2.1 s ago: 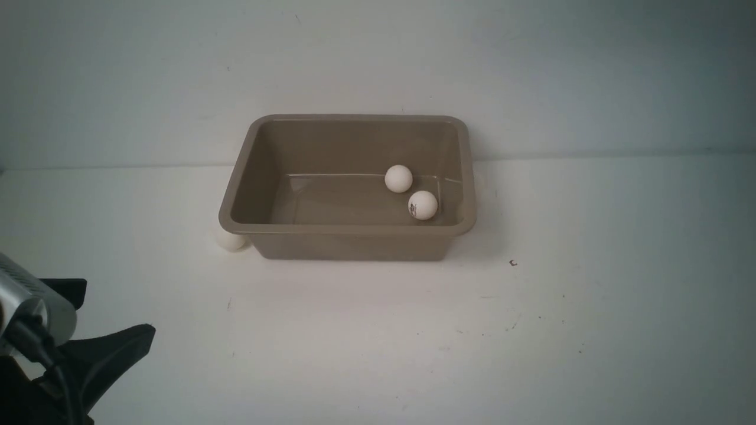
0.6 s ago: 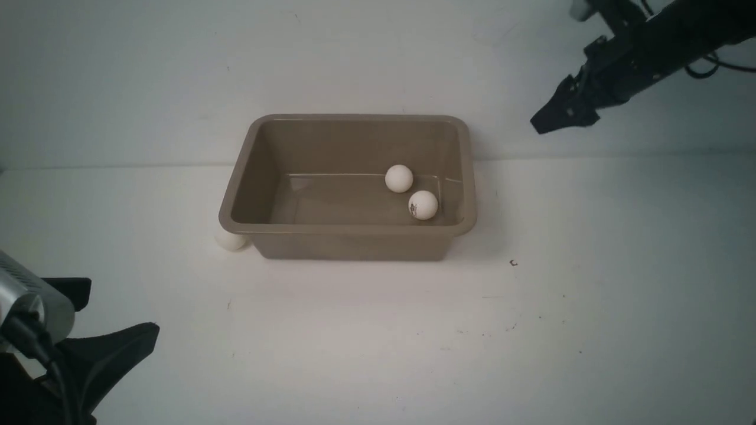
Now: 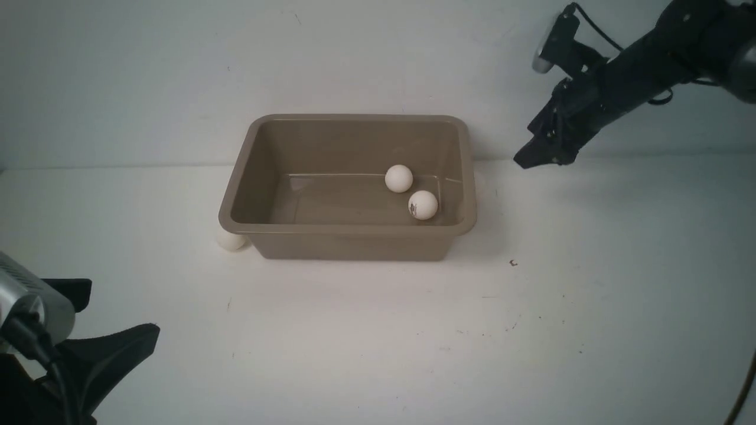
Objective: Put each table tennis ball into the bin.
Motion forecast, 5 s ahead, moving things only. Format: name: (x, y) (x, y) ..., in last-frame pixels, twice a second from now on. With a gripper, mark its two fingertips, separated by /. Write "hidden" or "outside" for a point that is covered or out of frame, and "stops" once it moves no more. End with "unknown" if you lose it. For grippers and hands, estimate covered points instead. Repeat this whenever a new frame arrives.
white table tennis ball: (472, 184) (472, 184) (472, 184) (472, 184) (510, 131) (467, 113) (401, 189) (374, 217) (354, 214) (339, 223) (329, 230)
robot's left gripper: (94, 296)/(149, 334) (96, 298)/(149, 337) (99, 305)/(152, 345) (101, 310)/(153, 350) (100, 310)/(152, 350) (94, 312)/(147, 353) (93, 310)/(146, 351) (90, 304)/(143, 345) (81, 287)/(137, 325) stops
robot's right gripper: (519, 159)/(529, 133) (500, 174)/(505, 147) (485, 187)/(490, 160) (467, 197)/(473, 169) (475, 176)/(480, 156) (473, 118)/(475, 94) (383, 193)/(385, 170) (456, 6)/outside outside outside outside

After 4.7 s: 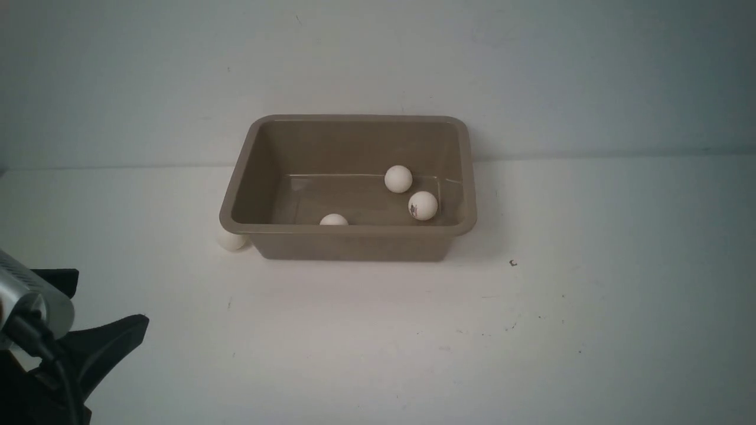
white table tennis ball: (334, 228) (325, 232) (315, 235) (314, 235) (318, 234) stops
robot's left gripper: (82, 286)/(138, 325) (82, 286)/(138, 324) (90, 286)/(145, 323) (90, 286)/(145, 323) (90, 286)/(146, 323) (100, 283)/(155, 318) (133, 296)/(183, 335) (137, 293)/(186, 335) (137, 293)/(186, 335) (102, 239)/(159, 278) (126, 238)/(172, 272)
robot's right gripper: outside outside (754, 299)/outside (721, 344)/outside (747, 317)/outside outside outside (739, 416)/outside (746, 421)/outside stops

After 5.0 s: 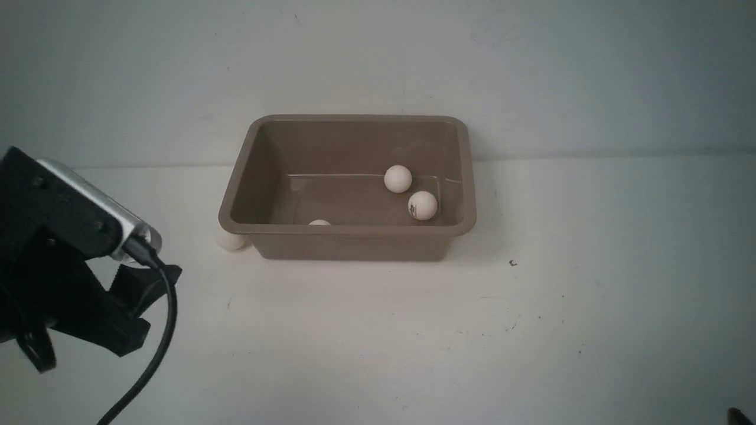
brown plastic bin: (350, 187) (350, 187) (350, 187) (350, 187) (350, 187) (350, 187) (351, 186) (355, 186) (372, 187) stops
white table tennis ball: (320, 234) (320, 234) (320, 234) (320, 234) (320, 234) (320, 234) (321, 234) (322, 233) (328, 238) (350, 237) (359, 234)
white table tennis ball: (232, 236) (232, 236) (232, 236) (232, 236) (232, 236) (232, 236) (233, 235) (238, 232) (243, 208) (238, 202) (234, 197)
white table tennis ball: (423, 205) (423, 205) (423, 205) (423, 205) (423, 205) (423, 205) (424, 205) (427, 204) (436, 201) (439, 200) (444, 199)
robot's left gripper: (126, 238)/(172, 272) (121, 229)/(153, 270) (149, 234)/(177, 268) (217, 212)/(249, 236) (209, 188)/(240, 219) (142, 212)/(172, 238) (189, 214)/(211, 240) (228, 225)/(246, 249) (241, 237)/(246, 243) (250, 238)/(250, 238) (235, 218)/(241, 228)

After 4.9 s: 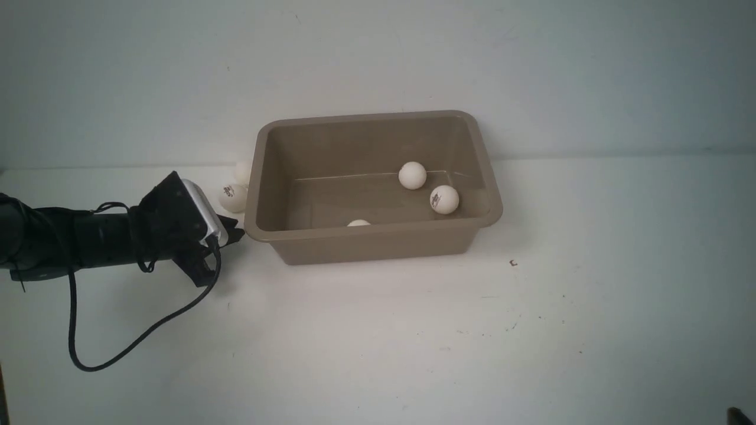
white table tennis ball: (234, 197) (233, 197) (233, 198) (233, 199) (235, 201) (242, 171) (253, 146) (311, 179) (319, 193) (333, 203) (347, 210)
robot's left gripper: (239, 228)/(242, 235) (212, 182)/(234, 196) (207, 170)/(229, 184) (217, 190)/(239, 200) (233, 205)/(256, 219) (234, 203)/(251, 214) (255, 143)/(271, 158) (310, 163)/(326, 187) (209, 120)/(234, 138) (217, 154)/(237, 172) (223, 166)/(242, 184)

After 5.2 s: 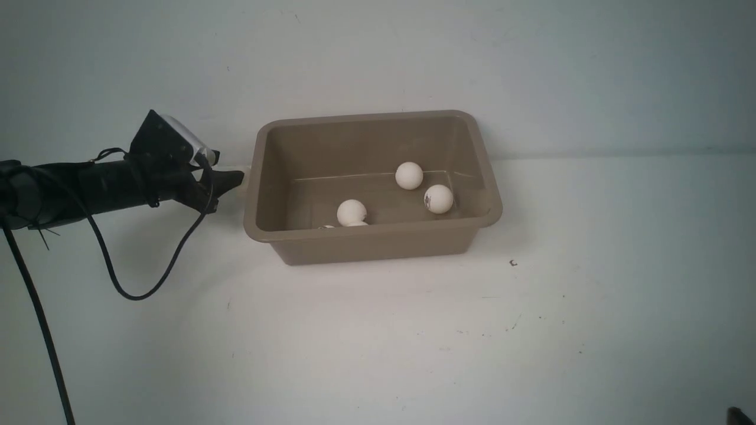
white table tennis ball: (352, 214) (352, 213) (353, 212) (353, 212) (353, 212) (353, 212) (355, 212) (358, 212) (362, 212) (363, 212) (369, 212)
white table tennis ball: (242, 182) (242, 180) (246, 179) (261, 148) (287, 140) (320, 196) (339, 195) (356, 194) (374, 193) (393, 198) (408, 202)
robot's left gripper: (223, 158)/(242, 175) (228, 164)/(247, 180) (243, 176)/(257, 190) (231, 142)/(246, 158) (307, 143)/(315, 165) (300, 128)/(315, 155) (196, 124)/(210, 148) (216, 166)/(231, 189) (256, 174)/(272, 196) (269, 170)/(287, 194) (272, 173)/(284, 190)

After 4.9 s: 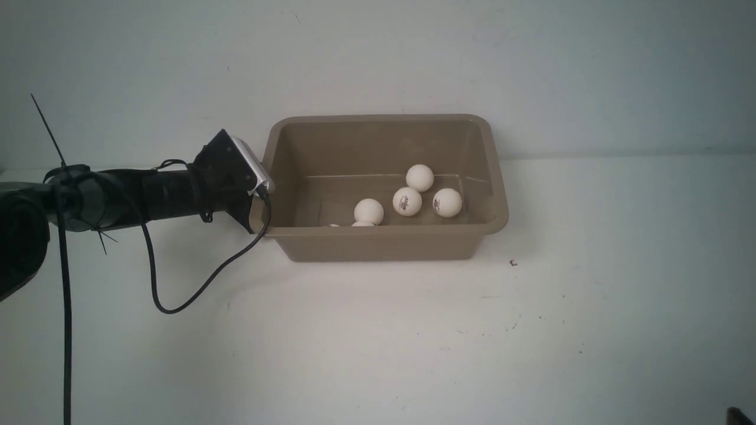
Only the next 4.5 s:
white table tennis ball: hidden (228, 159) (282, 137) (309, 167) (336, 197) (346, 202) (344, 205) stops
robot's left gripper: (277, 173)/(289, 191) (233, 152)/(246, 168) (287, 128)/(297, 147) (325, 144)/(341, 170) outside outside outside outside outside outside

